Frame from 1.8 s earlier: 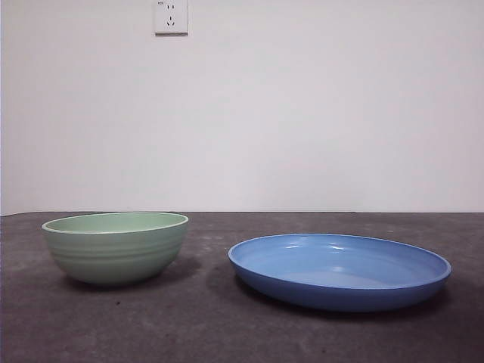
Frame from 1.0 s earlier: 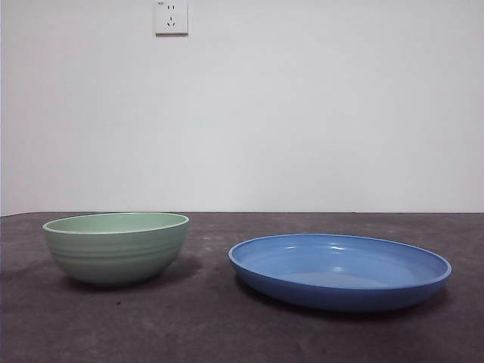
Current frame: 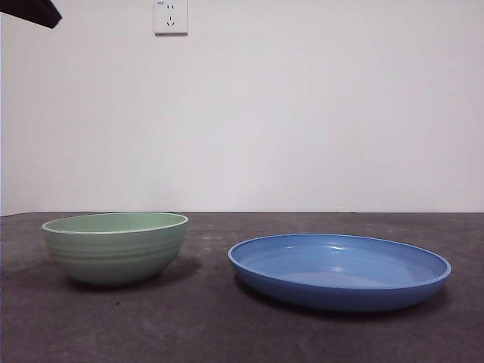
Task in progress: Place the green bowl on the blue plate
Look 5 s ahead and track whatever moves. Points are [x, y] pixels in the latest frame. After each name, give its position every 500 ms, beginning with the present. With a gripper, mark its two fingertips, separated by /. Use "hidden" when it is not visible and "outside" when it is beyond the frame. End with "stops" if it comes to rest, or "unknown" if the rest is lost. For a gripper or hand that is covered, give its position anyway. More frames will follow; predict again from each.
green bowl: [115, 248] [115, 248] [115, 248] [115, 248] [115, 248] [115, 248] [113, 248] [111, 236] [177, 174] [285, 176] [333, 235]
left gripper: [54, 26]/[60, 19] [59, 35]/[68, 23] [0, 111]/[45, 57] [10, 142]/[71, 96] [16, 186]/[91, 149] [18, 250]/[93, 225] [39, 250]/[78, 239] [51, 233]/[63, 231] [118, 167]/[129, 165] [223, 169]/[234, 166] [266, 215]/[279, 215]

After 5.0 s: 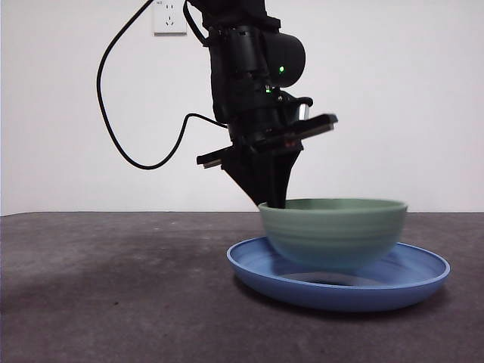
green bowl: [333, 234] [330, 237] [329, 245] stops
left gripper: [266, 215]/[279, 215] [265, 217]/[277, 218] [252, 206]/[300, 200] outside outside outside outside outside outside outside outside
right gripper: outside outside outside outside outside outside outside [436, 32]/[482, 98] [410, 140]/[476, 205] [406, 204]/[457, 244] [404, 247]/[446, 270]

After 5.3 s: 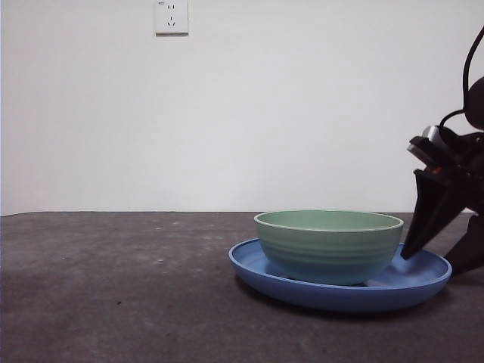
green bowl: [329, 247] [337, 234] [285, 218] [218, 243] [206, 250] stops
blue plate: [340, 272] [344, 262] [292, 242] [224, 269] [211, 275] stops
right gripper: [404, 257]/[446, 275] [420, 260]/[432, 263] [370, 238]/[383, 239] [311, 262]/[324, 263] [294, 245]/[321, 260] [349, 79]/[417, 118] [412, 0]/[478, 39] outside outside outside outside

